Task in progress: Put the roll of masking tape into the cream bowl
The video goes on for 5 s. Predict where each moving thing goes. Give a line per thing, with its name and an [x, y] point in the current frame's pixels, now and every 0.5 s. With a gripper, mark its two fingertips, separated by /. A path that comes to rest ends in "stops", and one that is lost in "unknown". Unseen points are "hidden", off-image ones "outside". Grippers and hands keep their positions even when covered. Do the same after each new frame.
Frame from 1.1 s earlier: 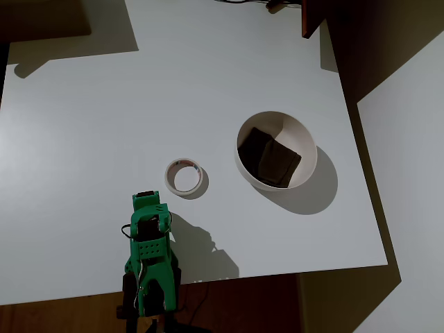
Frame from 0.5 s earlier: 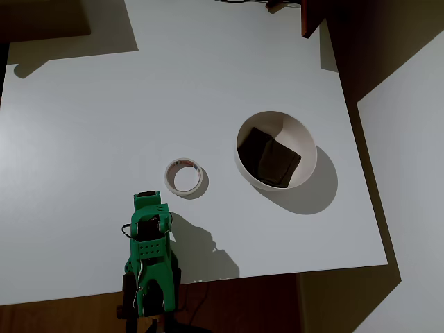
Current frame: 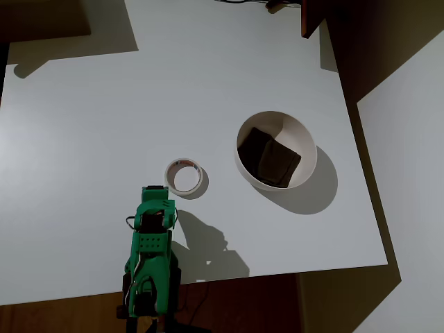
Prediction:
masking tape roll: [184, 177] [184, 177] [184, 177] [184, 177] [184, 177] [182, 176] [174, 172] [176, 163] [210, 154] [253, 146] [296, 138]
gripper: [159, 192]/[159, 192] [179, 188]/[180, 186] [177, 189]/[182, 178] [175, 191]/[180, 180] [171, 194]/[175, 184] [170, 193]/[172, 187] [168, 191]/[169, 189] [171, 180]/[172, 177] [201, 170]/[203, 168] [257, 159]/[260, 157] [282, 151]/[284, 149]

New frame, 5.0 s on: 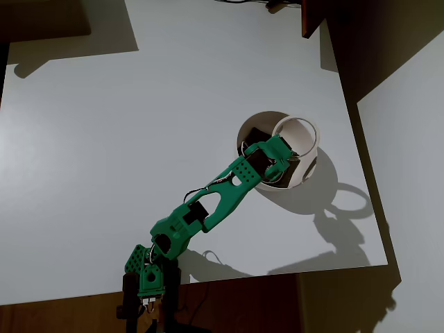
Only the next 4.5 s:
masking tape roll: [296, 138] [288, 147] [277, 155] stops
gripper: [282, 151]/[284, 149] [276, 159]/[279, 157] [279, 157]/[297, 144] [285, 157]/[285, 157] [244, 139]/[244, 139] [171, 144]/[171, 144] [150, 173]/[150, 173] [150, 184]/[150, 184] [146, 193]/[146, 193] [147, 199]/[147, 199]

